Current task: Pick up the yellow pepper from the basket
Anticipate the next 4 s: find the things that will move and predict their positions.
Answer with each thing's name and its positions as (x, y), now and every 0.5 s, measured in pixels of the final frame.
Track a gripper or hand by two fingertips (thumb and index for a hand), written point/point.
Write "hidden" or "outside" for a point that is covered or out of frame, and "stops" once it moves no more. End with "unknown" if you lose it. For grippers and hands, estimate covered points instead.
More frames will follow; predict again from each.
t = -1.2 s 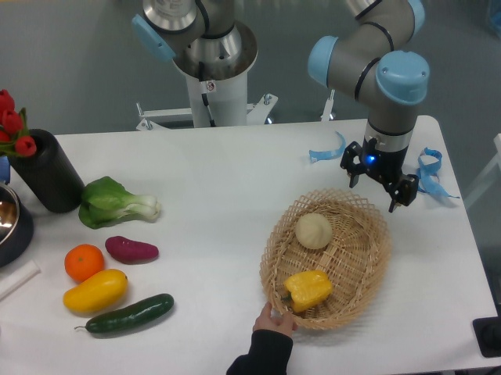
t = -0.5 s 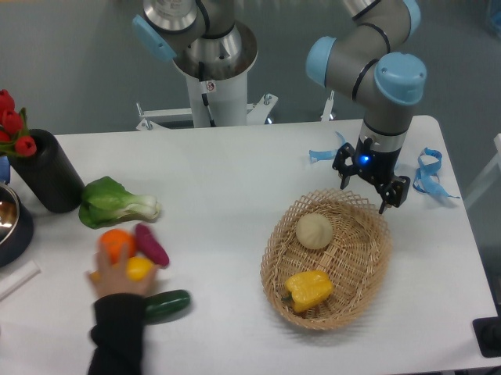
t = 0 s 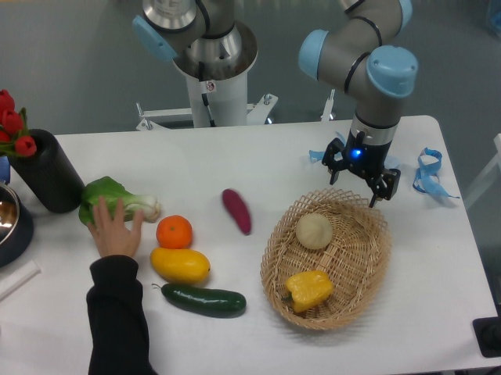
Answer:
yellow bell pepper: (308, 290) (308, 290) (308, 290) (308, 290) (308, 290) (306, 290) (306, 288) (332, 267) (366, 241)
purple sweet potato: (236, 211) (289, 191) (298, 177) (292, 167) stops
green bok choy: (117, 203) (142, 205) (148, 206) stops
human hand: (139, 209)/(120, 199) (155, 220)/(140, 210) outside outside outside outside outside outside outside
gripper: (370, 203)/(334, 182) (364, 209)/(325, 191) (345, 267)/(305, 245) (343, 290)/(308, 262) (334, 293)/(305, 262) (332, 299)/(303, 268) (320, 293)/(311, 282) (334, 268)/(323, 258) (376, 242)/(364, 235)

